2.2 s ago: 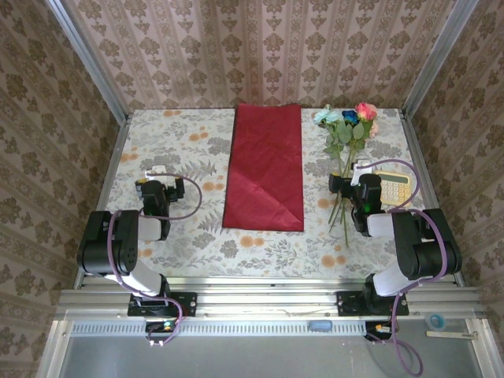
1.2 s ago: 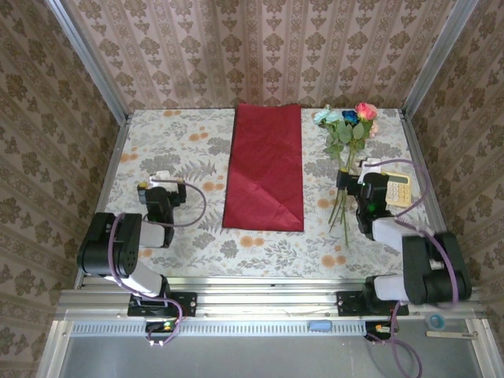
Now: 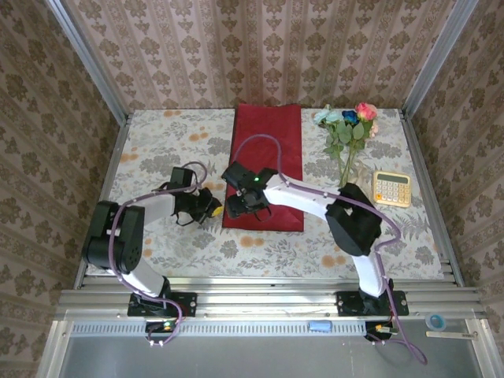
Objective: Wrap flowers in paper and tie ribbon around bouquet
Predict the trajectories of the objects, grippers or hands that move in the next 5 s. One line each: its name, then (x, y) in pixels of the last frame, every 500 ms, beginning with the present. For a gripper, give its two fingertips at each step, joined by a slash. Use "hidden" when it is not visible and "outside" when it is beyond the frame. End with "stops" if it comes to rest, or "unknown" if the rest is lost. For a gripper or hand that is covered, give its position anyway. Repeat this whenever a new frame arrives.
dark red wrapping paper: (265, 168) (265, 168) (265, 168) (262, 171) (264, 171) (264, 173) (265, 174) (265, 174) (264, 175) (263, 175) (273, 176)
robot's left gripper: (221, 208)/(222, 208) (206, 213)/(206, 213) (200, 214)/(200, 214) (208, 212)/(208, 212) (220, 210)/(223, 205) (225, 208)/(228, 203) (226, 205)/(226, 205) (226, 207)/(226, 207) (225, 208)/(225, 207) (224, 208)/(224, 208) (216, 207)/(217, 207)
robot's right gripper: (235, 210)/(253, 204) (229, 215)/(247, 207) (226, 223)/(240, 216) (231, 219)/(233, 217) (235, 216)/(238, 216) (231, 218)/(235, 218) (233, 216)/(237, 217) (235, 214)/(238, 215) (239, 213)/(239, 213) (255, 196)/(255, 196) (334, 205)/(335, 205)

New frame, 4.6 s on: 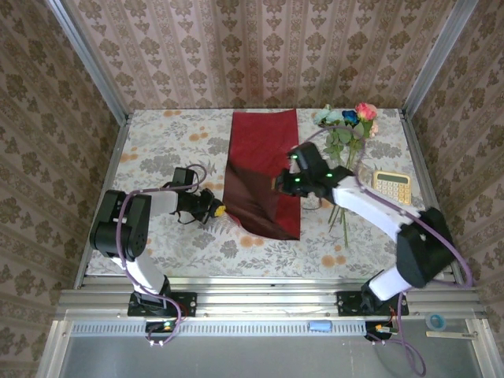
dark red wrapping paper: (262, 176) (276, 176) (261, 177) (252, 178) (246, 188) (241, 199) (239, 204) stops
robot's left gripper: (224, 209)/(224, 209) (211, 206)/(211, 206) (180, 182)/(180, 181) (166, 179)/(172, 171) (216, 210)/(217, 209) (180, 205)/(181, 203) (208, 207)/(209, 205) (192, 197)/(192, 197) (208, 189)/(210, 186) (233, 221)/(233, 220) (230, 224)/(230, 224)
robot's right gripper: (275, 186)/(275, 186) (340, 213)/(340, 213) (295, 245)/(300, 246) (296, 212)/(305, 214) (288, 203)/(292, 204) (263, 239)/(272, 240) (275, 209)/(282, 211) (265, 225)/(273, 226) (299, 181)/(309, 184) (343, 164)/(348, 168) (347, 167)/(353, 170)

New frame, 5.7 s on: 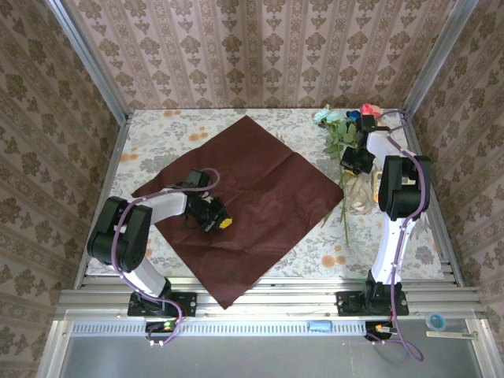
peach flower stem: (353, 166) (354, 150) (356, 146) (321, 143) (245, 152) (222, 163) (217, 166) (213, 169) stops
dark blue rose: (346, 165) (348, 163) (351, 164) (351, 165) (351, 165) (351, 165) (350, 165) (350, 165) (353, 151) (358, 134) (362, 118)
robot's left gripper: (229, 222)/(229, 222) (230, 222)/(230, 222) (230, 222)/(230, 222) (230, 219)/(230, 219) (209, 208)/(209, 208) (217, 215)/(218, 214) (215, 209)/(215, 209) (213, 201)/(213, 201) (212, 200)/(212, 199) stops
robot's right gripper: (349, 170)/(350, 171) (353, 152)/(354, 152) (355, 155)/(355, 155) (320, 149)/(321, 149) (238, 160)/(238, 161) (224, 170)/(236, 174) (339, 138)/(347, 142) (345, 159)/(351, 162) (345, 163)/(350, 165) (350, 153)/(351, 153) (358, 122)/(359, 122)

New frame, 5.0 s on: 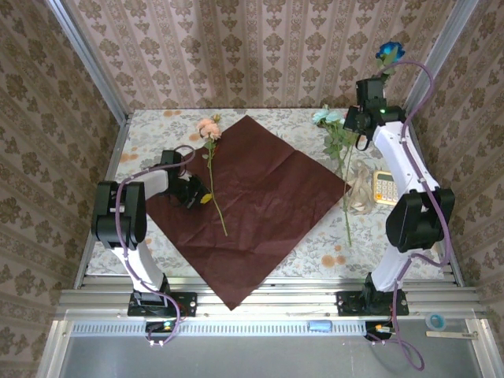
dark blue rose: (362, 118) (297, 148) (235, 176) stops
coral pink rose: (343, 159) (343, 159) (343, 159) (343, 159) (343, 159) (343, 159) (348, 144) (363, 109) (375, 89) (291, 132) (249, 159)
robot's right gripper: (359, 122)/(360, 122) (289, 131)/(289, 131) (234, 163)/(246, 166) (332, 140)/(341, 145) (341, 154)/(348, 158) (343, 157)/(348, 159) (350, 149)/(350, 149) (372, 109)/(373, 109) (386, 97)/(387, 97) (286, 129)/(286, 129) (247, 163)/(248, 163)

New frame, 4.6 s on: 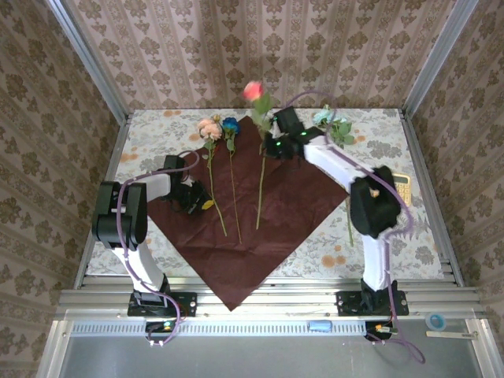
coral pink rose: (261, 148) (245, 163) (244, 169) stops
pale blue flower stem: (341, 167) (341, 167) (341, 167) (341, 167) (341, 167) (341, 162) (356, 126) (316, 131) (264, 158) (257, 162) (257, 164)
robot's left gripper: (211, 203)/(212, 203) (211, 203)/(212, 203) (211, 203)/(212, 203) (211, 203)/(212, 203) (211, 204)/(211, 204) (211, 204)/(211, 204) (211, 204)/(211, 204) (211, 204)/(211, 204) (211, 205)/(211, 205) (211, 206)/(211, 206) (201, 201)/(206, 195)
robot's right gripper: (265, 149)/(266, 149) (244, 162)/(250, 164) (295, 138)/(307, 142) (336, 158)/(345, 160) (339, 165)/(345, 166) (337, 162)/(337, 162) (360, 120)/(361, 120) (337, 112)/(337, 113) (265, 158)/(266, 158) (254, 157)/(261, 159) (253, 162)/(265, 163)

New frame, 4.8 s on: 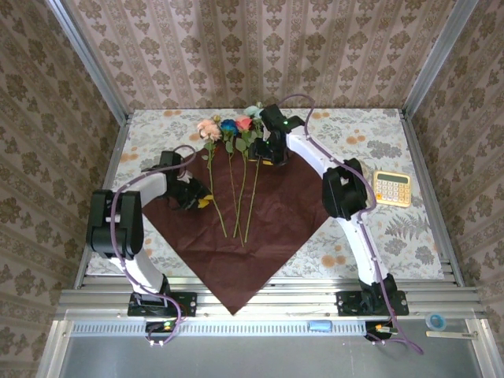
dark red wrapping paper: (243, 208) (245, 206) (248, 204) (250, 203) (251, 202) (251, 201) (251, 200) (250, 201) (251, 201) (251, 199) (252, 196)
dark blue rose: (232, 176) (235, 175) (238, 173) (241, 172) stops
coral pink rose: (243, 172) (246, 170) (250, 169) (252, 167) stops
pale blue flower stem: (256, 165) (259, 164) (263, 163) (266, 162) stops
robot's left gripper: (208, 201)/(211, 198) (195, 212)/(198, 209) (202, 216)/(202, 216) (207, 214)/(207, 213) (208, 214)/(208, 213) (207, 213)/(208, 213) (192, 211)/(199, 200) (194, 249)/(199, 232) (207, 254)/(210, 239) (214, 241)/(214, 241) (212, 236)/(212, 236)
robot's right gripper: (252, 159)/(264, 161) (238, 208)/(245, 205) (217, 240)/(225, 232) (219, 260)/(229, 243) (218, 269)/(228, 249) (222, 257)/(225, 252) (219, 253)/(221, 252) (221, 254)/(223, 253) (220, 253)/(222, 252) (216, 249)/(226, 245) (247, 235)/(257, 226)

